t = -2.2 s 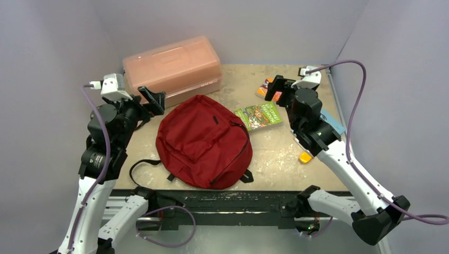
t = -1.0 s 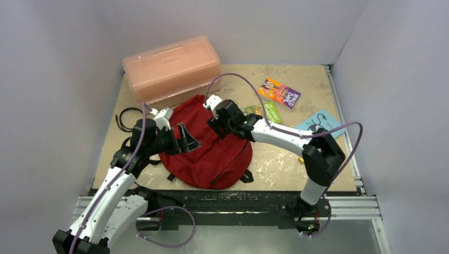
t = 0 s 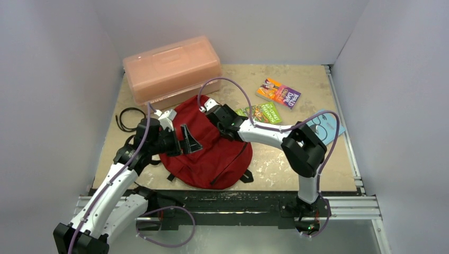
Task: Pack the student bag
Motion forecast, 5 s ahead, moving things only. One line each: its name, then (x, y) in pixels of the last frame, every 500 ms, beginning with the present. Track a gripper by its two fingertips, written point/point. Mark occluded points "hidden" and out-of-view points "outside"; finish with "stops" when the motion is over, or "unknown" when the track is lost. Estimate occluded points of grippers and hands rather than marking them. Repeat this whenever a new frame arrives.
robot's left gripper: (186, 149)/(201, 147) (190, 148)/(204, 146) (207, 133)/(222, 130) (216, 127)/(224, 124) (216, 125)/(218, 124) (212, 124)/(220, 120) (233, 133)/(244, 127) (239, 136)/(244, 133) (246, 138)/(248, 137) (238, 120)/(238, 120) (236, 114)/(236, 114)
robot's right gripper: (230, 124)/(237, 117) (235, 118)/(235, 118) (239, 116)/(239, 116) (239, 119)/(239, 119) (246, 127)/(246, 127) (247, 142)/(247, 142) (250, 143)/(250, 143) (250, 142)/(250, 142) (251, 142)/(251, 142) (246, 148)/(246, 148) (236, 158)/(236, 158)

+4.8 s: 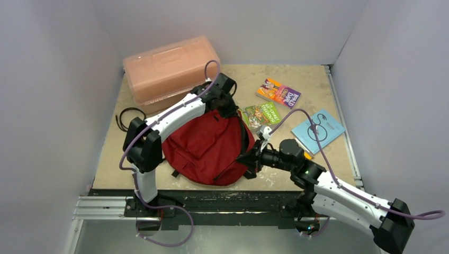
robot's left gripper: (236, 114)/(236, 114) (217, 115)/(233, 110) (204, 132)/(220, 131) (216, 150)/(230, 150) (226, 147)/(240, 148) (229, 151)/(243, 154) (238, 152)/(244, 154) (241, 150)/(241, 150) (235, 158)/(235, 158) (202, 170)/(202, 170) (207, 165)/(207, 165)
robot's right gripper: (236, 160)/(236, 160) (236, 153)/(236, 153) (237, 146)/(237, 146) (233, 148)/(237, 145) (244, 140)/(254, 139) (245, 143)/(249, 143) (246, 143)/(246, 143) (245, 142)/(245, 142) (248, 141)/(248, 141) (251, 137)/(251, 137) (250, 131)/(258, 130)

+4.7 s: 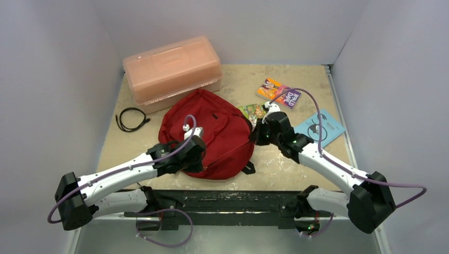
robot's left gripper: (201, 167)/(201, 167) (210, 160)/(210, 160) (209, 158)/(209, 158) (210, 159)/(210, 159) (211, 160)/(211, 160) (212, 159)/(212, 159) (213, 160)/(213, 160) (203, 158)/(203, 158) (190, 154)/(190, 154) (183, 160)/(183, 160) (173, 160)/(185, 156)
robot's right gripper: (251, 136)/(251, 136) (238, 139)/(246, 131) (222, 177)/(224, 163) (218, 177)/(219, 164) (217, 172)/(219, 161) (218, 172)/(219, 164) (215, 171)/(217, 163) (219, 166)/(219, 166) (222, 167)/(222, 167) (222, 169)/(222, 169) (217, 169)/(229, 149)

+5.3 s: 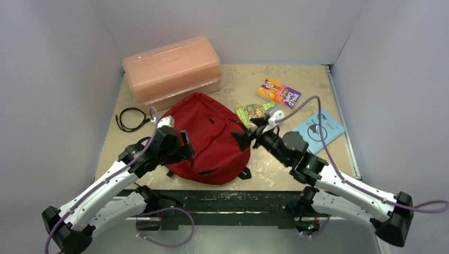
green book: (258, 116) (258, 116) (258, 115) (257, 112) (260, 108) (263, 103) (264, 100) (263, 100) (256, 100) (230, 114) (227, 124)
robot's left gripper: (176, 157)/(193, 152) (189, 150)/(207, 151) (194, 149)/(211, 151) (197, 148)/(214, 151) (228, 111)/(245, 125) (252, 94)/(270, 108) (262, 98)/(278, 112) (261, 100)/(267, 104) (257, 95)/(260, 96) (218, 110)/(220, 113) (214, 134)/(215, 137)
robot's right gripper: (232, 132)/(249, 120) (262, 106)/(275, 115) (272, 113)/(279, 124) (276, 117)/(276, 118) (280, 107)/(280, 107) (281, 97)/(282, 97) (281, 98)/(282, 98) (282, 98)/(282, 98) (288, 75)/(303, 83) (256, 85)/(268, 92) (239, 109)/(245, 120)

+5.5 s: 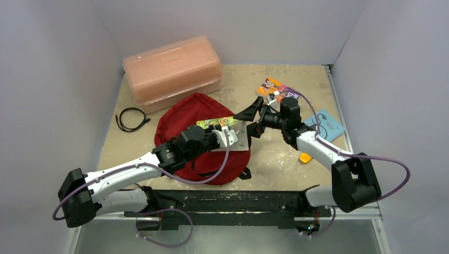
green book: (223, 134) (224, 133) (224, 132) (223, 132) (220, 127) (215, 117) (215, 119) (215, 122) (218, 119) (229, 117) (249, 126)
robot's left gripper: (221, 128)/(222, 131) (224, 131)/(225, 135) (222, 131)/(230, 147) (206, 136)/(222, 148) (179, 128)/(193, 122) (185, 113)/(188, 112) (195, 115)/(194, 115) (196, 117)/(195, 117) (194, 119)/(195, 119) (187, 135)/(195, 132) (225, 145)/(234, 148)
robot's right gripper: (234, 118)/(239, 130) (235, 123)/(237, 133) (234, 129)/(235, 131) (235, 127)/(236, 128) (237, 123)/(237, 123) (242, 112)/(240, 112) (241, 113)/(239, 114) (236, 122)/(231, 120) (231, 125)/(230, 125) (252, 112)/(255, 113) (282, 111)/(286, 112)

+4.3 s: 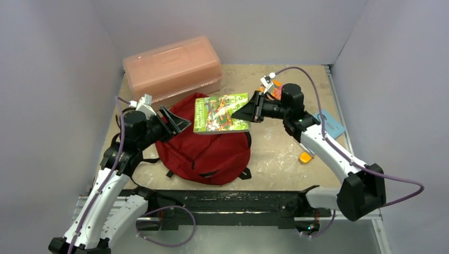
red backpack: (203, 140) (203, 140) (203, 140) (203, 140) (207, 142) (210, 143) (212, 144) (213, 145) (215, 145) (218, 143) (220, 144)
green book: (222, 114) (241, 122) (260, 131) (274, 136) (272, 136) (268, 134) (258, 137) (248, 140) (237, 138) (225, 129) (216, 132)
robot's left gripper: (181, 127)/(188, 122) (214, 148)/(223, 150) (235, 154)/(241, 157) (230, 155)/(245, 164) (233, 151)/(233, 151) (225, 130)/(225, 130) (215, 115)/(215, 115) (219, 113)/(219, 113) (225, 121)/(225, 121) (233, 119)/(233, 119) (235, 116)/(235, 116)
robot's right gripper: (233, 115)/(234, 116) (277, 110)/(281, 111) (276, 127)/(280, 128) (275, 138)/(279, 139) (273, 143)/(276, 144) (275, 136)/(279, 136) (264, 138)/(267, 138) (260, 147)/(262, 147) (247, 137)/(248, 139) (231, 129)/(233, 131) (219, 133)/(221, 135)

